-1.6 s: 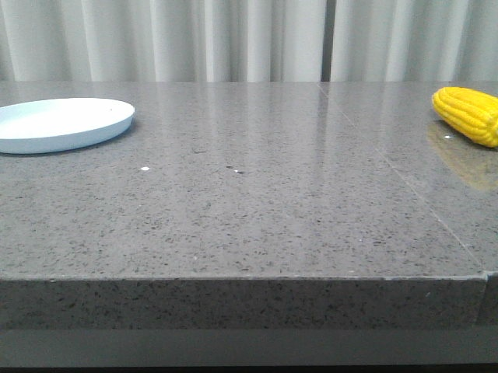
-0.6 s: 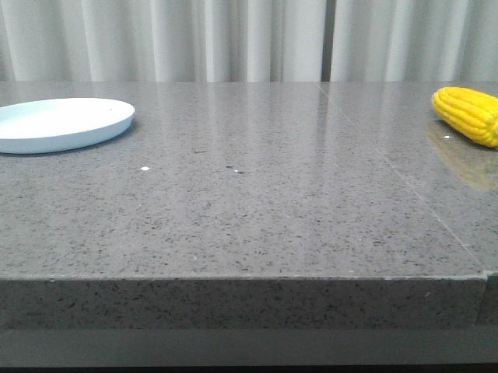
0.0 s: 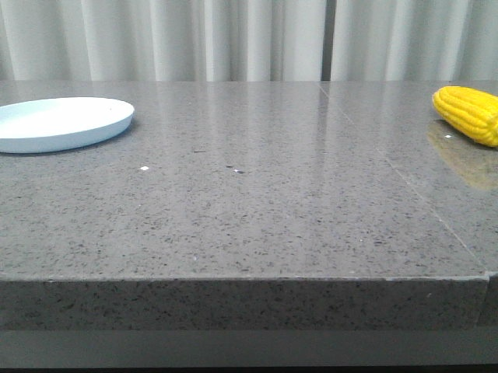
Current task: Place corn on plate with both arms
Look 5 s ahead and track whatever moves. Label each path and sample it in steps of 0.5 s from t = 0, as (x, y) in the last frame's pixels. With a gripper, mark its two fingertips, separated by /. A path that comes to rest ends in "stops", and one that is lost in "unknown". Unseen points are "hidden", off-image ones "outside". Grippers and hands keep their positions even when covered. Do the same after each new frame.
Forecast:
light blue plate: (48, 125) (48, 125) (48, 125) (48, 125) (48, 125) (48, 125) (48, 125) (48, 125) (69, 116) (154, 81) (224, 133)
left gripper: outside outside outside outside outside outside outside outside outside (75, 71)/(86, 73) (137, 118)/(154, 118)

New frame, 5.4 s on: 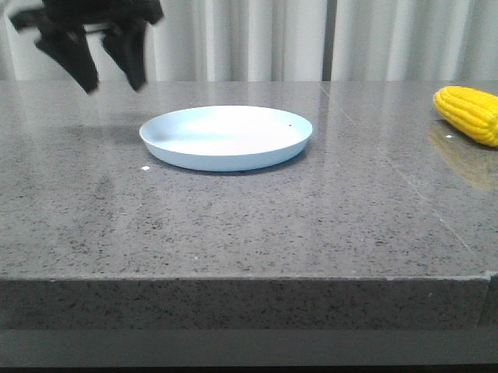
yellow corn cob: (475, 117) (475, 117) (475, 117) (475, 117) (475, 117) (475, 117) (475, 117) (475, 117) (475, 96) (422, 57) (313, 64)
right gripper: outside outside outside outside outside outside (446, 86)/(496, 88) (443, 109)/(496, 110) (452, 102)/(496, 99) (395, 63)/(444, 59) (279, 66)/(333, 64)

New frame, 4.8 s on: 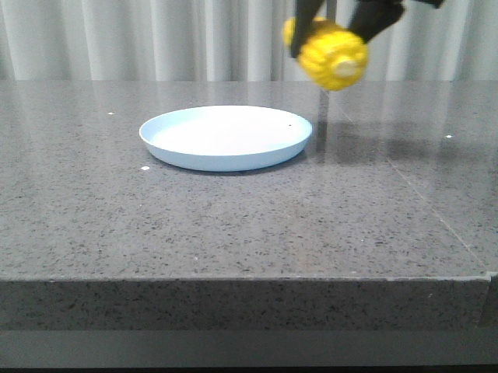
yellow corn cob: (327, 53) (286, 84) (245, 115) (237, 121) stops
right gripper: (294, 57)/(345, 51) (250, 83)/(311, 86) (205, 110)/(276, 122) (247, 70)/(318, 73) (311, 11)/(380, 2) outside outside outside outside outside outside

